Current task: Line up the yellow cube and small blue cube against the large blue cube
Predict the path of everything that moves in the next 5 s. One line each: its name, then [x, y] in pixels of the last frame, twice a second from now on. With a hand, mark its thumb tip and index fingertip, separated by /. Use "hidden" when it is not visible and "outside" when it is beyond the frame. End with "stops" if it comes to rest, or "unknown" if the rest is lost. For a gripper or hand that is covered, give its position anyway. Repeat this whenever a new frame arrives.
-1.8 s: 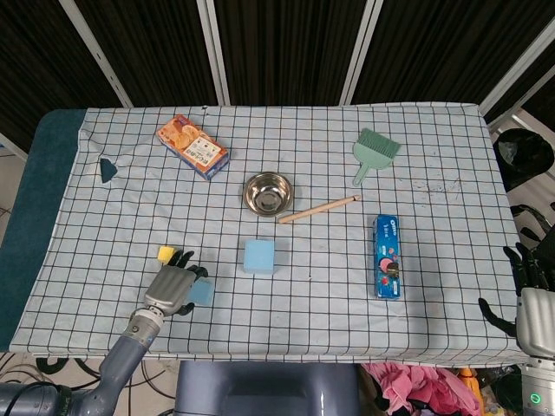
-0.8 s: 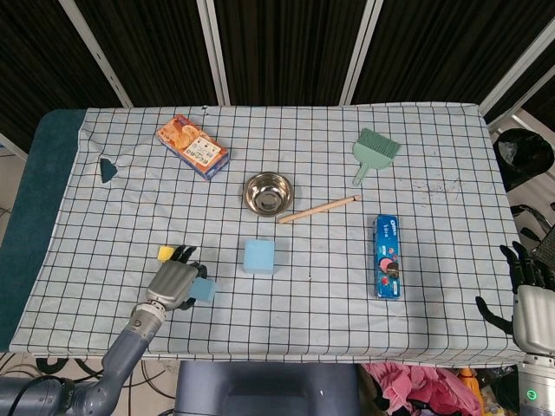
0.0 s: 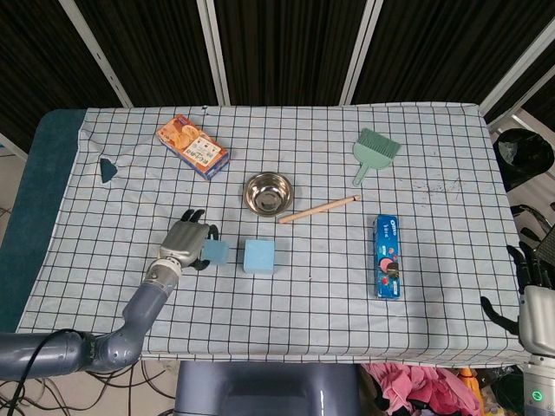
small blue cube: [215, 251] [227, 251] [232, 253] [234, 255] [235, 255] stops
left robot hand: [207, 263]/[216, 239] [220, 261]/[227, 239] [228, 263]/[234, 241] [230, 263]/[236, 242] [230, 264]/[237, 242] [232, 265]/[238, 241] [231, 266]/[239, 234] [230, 264]/[239, 229] [202, 264]/[212, 230] [168, 265]/[179, 231] [155, 269]/[165, 244]

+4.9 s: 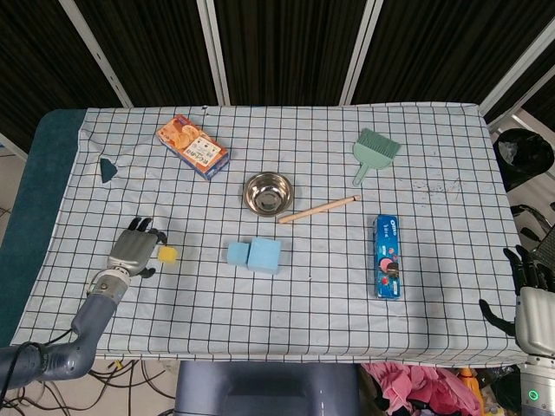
yellow cube: [167, 254] [167, 254] [168, 253] [178, 250] [203, 247] [218, 249] [219, 250] [224, 250] stops
left robot hand: [154, 270]/[165, 244] [158, 264]/[166, 244] [164, 261]/[170, 244] [174, 257]/[180, 241] [198, 254]/[205, 238] [214, 256]/[220, 240] [216, 257]/[222, 240] [221, 257]/[226, 241] [223, 258]/[228, 241] [225, 263]/[232, 234] [219, 260]/[228, 222]

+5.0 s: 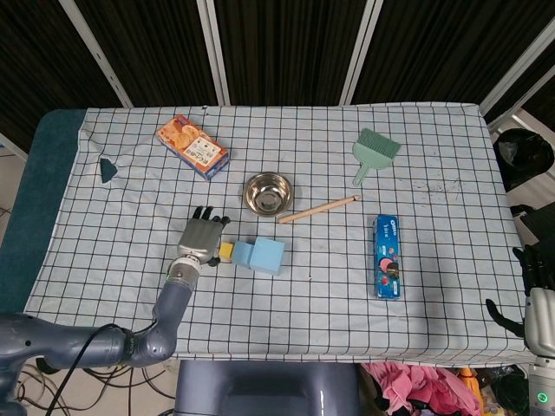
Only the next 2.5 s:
left robot hand: [219, 260]/[228, 222] [195, 270]/[205, 238] [195, 276]/[207, 246] [204, 279]/[217, 248] [207, 278]/[219, 245] [197, 271]/[209, 235]

